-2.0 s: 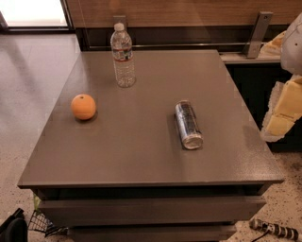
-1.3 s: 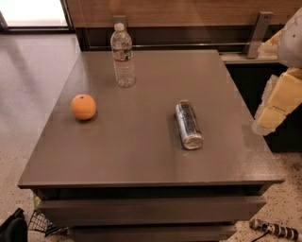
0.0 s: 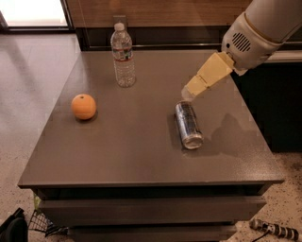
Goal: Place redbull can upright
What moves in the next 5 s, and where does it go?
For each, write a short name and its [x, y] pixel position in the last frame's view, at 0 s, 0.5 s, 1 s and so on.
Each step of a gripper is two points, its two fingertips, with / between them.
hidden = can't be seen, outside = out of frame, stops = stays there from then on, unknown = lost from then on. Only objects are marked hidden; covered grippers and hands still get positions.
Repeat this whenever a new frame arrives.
robot gripper: [185, 96]/[239, 73] [193, 99]/[250, 88] [187, 101]/[248, 94] [176, 103]/[240, 97] [164, 105]/[231, 100] [160, 110]/[228, 106] [156, 114]/[225, 112] [158, 117]/[228, 118] [156, 117]/[227, 118] [154, 117]/[225, 119] [150, 118]/[222, 118]

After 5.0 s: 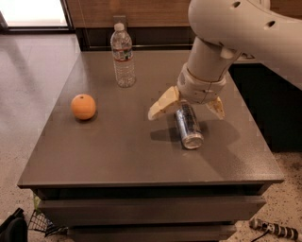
silver Red Bull can: [189, 125] [189, 125] [189, 125] [186, 125] [178, 127] [181, 118] [191, 98] [202, 87] [209, 79] [212, 74] [213, 78]
robot gripper: [150, 118]/[222, 118] [148, 126]/[211, 123] [156, 129]/[205, 124] [165, 129]/[199, 125] [164, 128]/[188, 126] [167, 119]/[191, 116] [176, 95]/[201, 93] [188, 83]/[208, 81] [196, 72]/[213, 71] [199, 67]/[214, 66] [200, 73]/[215, 68]

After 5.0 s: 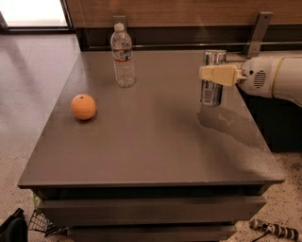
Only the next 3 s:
silver Red Bull can: [213, 78] [211, 91] [209, 103] [208, 106] [206, 108] [207, 107] [209, 108]
robot gripper: [200, 73]/[215, 68] [199, 88]/[213, 80] [198, 103]/[212, 91] [196, 105]/[210, 94] [194, 108]/[209, 96] [192, 112]/[213, 91] [186, 129]/[226, 82]

